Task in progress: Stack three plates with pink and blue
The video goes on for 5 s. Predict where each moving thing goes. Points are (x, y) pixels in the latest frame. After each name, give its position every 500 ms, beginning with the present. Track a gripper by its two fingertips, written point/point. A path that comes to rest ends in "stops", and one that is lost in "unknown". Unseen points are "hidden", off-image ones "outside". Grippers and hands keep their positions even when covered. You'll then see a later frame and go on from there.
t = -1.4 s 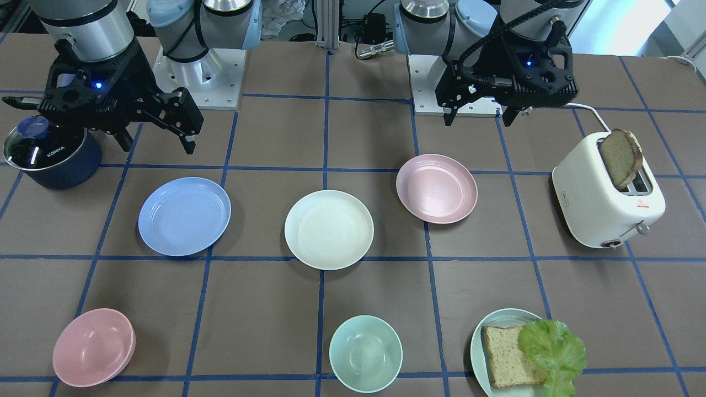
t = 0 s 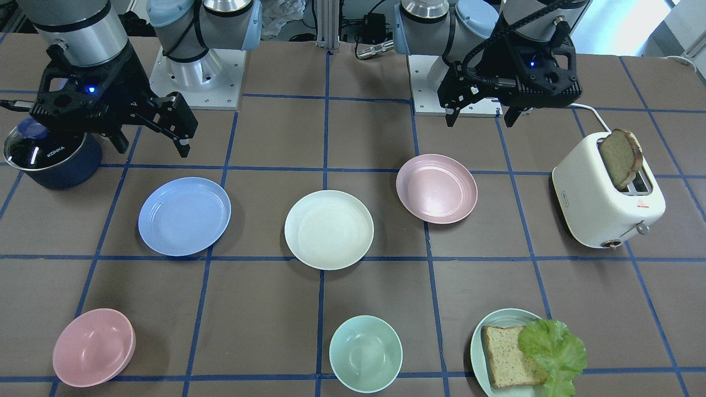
blue plate: (184, 216) (184, 216) (184, 216) (184, 216) (184, 216) (184, 216) (184, 216) (184, 216) (184, 216) (181, 215) (169, 214)
pink plate: (437, 189) (437, 189) (437, 189) (437, 189) (437, 189) (437, 189) (437, 189) (437, 189) (438, 190) (441, 197) (442, 206)
robot's left gripper: (505, 123)/(452, 123) (507, 123)/(454, 124) (507, 124)/(454, 124) (508, 125)/(455, 125) (505, 130)/(452, 131) (477, 160)/(431, 163) (435, 180)/(397, 183) (416, 181)/(383, 181) (404, 182)/(391, 182) (404, 191)/(399, 191) (407, 205)/(405, 206)
robot's right gripper: (185, 153)/(129, 150) (183, 153)/(127, 150) (180, 151)/(122, 149) (174, 153)/(116, 154) (128, 170)/(77, 171) (145, 199)/(103, 199) (154, 211)/(120, 211) (155, 217)/(132, 216) (151, 217)/(144, 216) (144, 212)/(142, 212) (126, 206)/(124, 206)

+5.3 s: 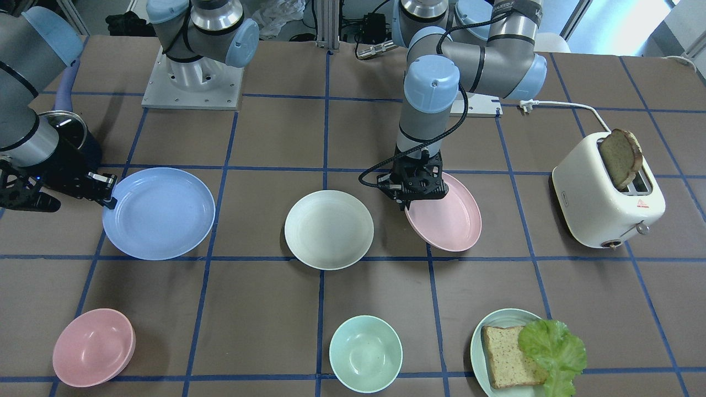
blue plate: (159, 213) (156, 215) (154, 216) (158, 217) (182, 218) (206, 218) (267, 221) (322, 224) (326, 226) stops
pink plate: (442, 212) (385, 214) (342, 217) (331, 223) (331, 226) (331, 228) (331, 228) (331, 228) hidden hidden hidden
robot's left gripper: (405, 208)/(403, 208) (345, 205)/(343, 205) (296, 214)/(294, 214) (295, 220)/(290, 220) (315, 216)/(282, 216) (367, 186)/(319, 183) (440, 146)/(388, 145) (463, 146)/(411, 146) stops
robot's right gripper: (115, 205)/(113, 205) (110, 206)/(108, 206) (107, 207)/(105, 207) (107, 207)/(105, 207) (110, 205)/(108, 205) (160, 205)/(158, 204) (234, 204)/(232, 204) (284, 209)/(282, 209) (291, 212)/(289, 211) (284, 226)/(263, 222) (235, 235)/(195, 228)

